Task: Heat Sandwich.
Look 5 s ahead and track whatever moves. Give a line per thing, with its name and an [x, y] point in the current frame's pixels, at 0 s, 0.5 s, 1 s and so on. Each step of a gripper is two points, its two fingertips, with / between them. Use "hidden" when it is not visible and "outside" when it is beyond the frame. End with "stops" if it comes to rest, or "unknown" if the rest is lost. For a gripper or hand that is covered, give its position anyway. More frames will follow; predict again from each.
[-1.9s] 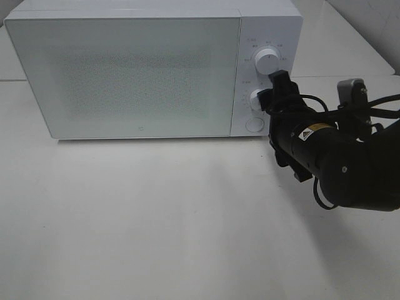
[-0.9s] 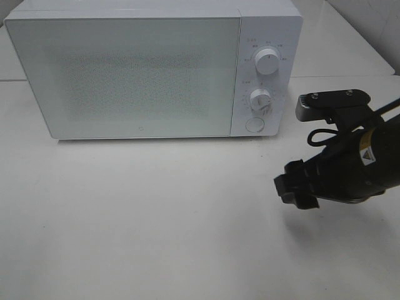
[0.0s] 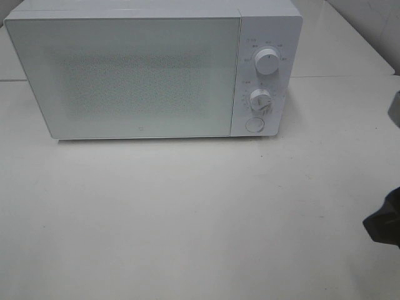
black robot gripper: [365, 222]/[376, 236] outside outside outside outside outside outside [389, 58]/[386, 73] [359, 49]/[356, 62] [329, 60]/[327, 72] [300, 100]/[298, 111]

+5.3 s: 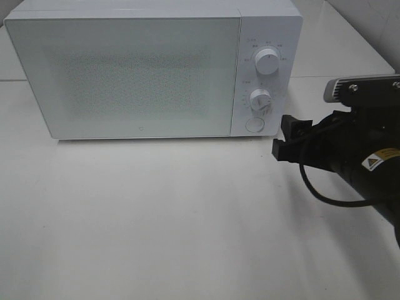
black robot gripper: [285, 121]/[283, 133] [264, 126]/[264, 135] [260, 123]/[262, 131] [258, 121]/[261, 128] [268, 131]/[271, 138] [276, 139]/[278, 145] [268, 135]/[270, 141] [260, 130]/[261, 136] [254, 123]/[255, 129] stops

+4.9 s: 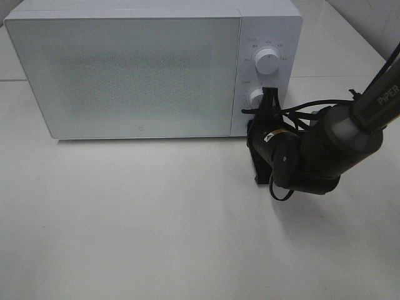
white microwave door: [132, 78] [132, 78] [132, 78] [107, 105] [81, 132] [73, 141] [68, 145] stops
black robot gripper: [252, 123]/[254, 128] [253, 122]/[254, 127] [252, 122]/[254, 127] [252, 122]/[253, 127] [252, 121]/[253, 126] [253, 120]/[254, 125] [254, 118]/[256, 123] [257, 125]/[258, 131] [257, 127]/[259, 133] [255, 121]/[259, 126] [253, 115]/[259, 120]

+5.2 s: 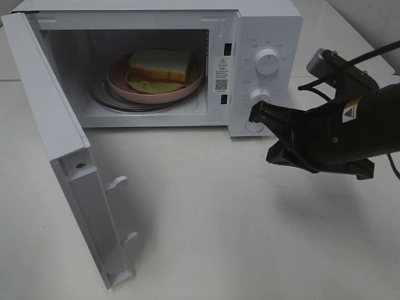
black robot gripper: [252, 112]/[259, 118] [269, 131]/[276, 143] [286, 150]/[293, 168] [300, 167]/[305, 193] [299, 160]/[304, 196] [293, 146]/[299, 190] [253, 117]/[258, 160] [215, 94]/[218, 135] [190, 81]/[193, 122] [174, 77]/[176, 118] [164, 76]/[166, 114]

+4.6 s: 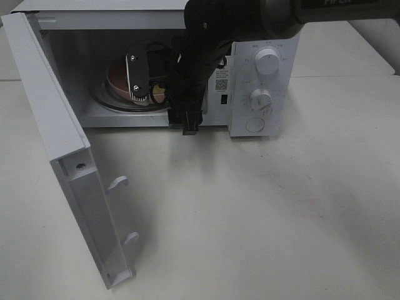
pink plate: [156, 78] [156, 78] [156, 78] [156, 79] [157, 81] [157, 80] [157, 80] [155, 78] [153, 75] [150, 74] [146, 84]
sandwich: [159, 71] [159, 71] [159, 71] [160, 72] [161, 74] [161, 74] [160, 74] [158, 72] [156, 69] [153, 69] [149, 79]
black robot gripper: [171, 76]/[173, 118] [163, 76]/[164, 113] [157, 78]/[158, 112] [156, 86]/[157, 110] [156, 95]/[156, 102] [156, 95]/[156, 102] [157, 95]/[157, 101] [160, 93]/[161, 99] [164, 90]/[164, 96] [168, 89]/[169, 96] [175, 98]/[177, 105]

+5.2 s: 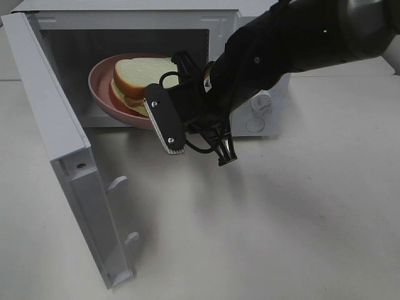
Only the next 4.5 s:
pink plate: [146, 91] [159, 101] [184, 118] [211, 125] [255, 136] [299, 128] [340, 121] [366, 120] [374, 124] [381, 128]
sandwich: [150, 86] [162, 95] [188, 111] [216, 119] [260, 127] [304, 121] [345, 115] [370, 114] hidden hidden
black robot gripper: [178, 105]/[181, 112] [197, 116]/[199, 122] [227, 132]/[231, 139] [264, 139]/[267, 148] [314, 149]/[317, 158] [344, 142]/[347, 151] [372, 138]/[373, 147] [382, 135]/[382, 144] [379, 139]/[379, 147] [377, 142]/[375, 151]

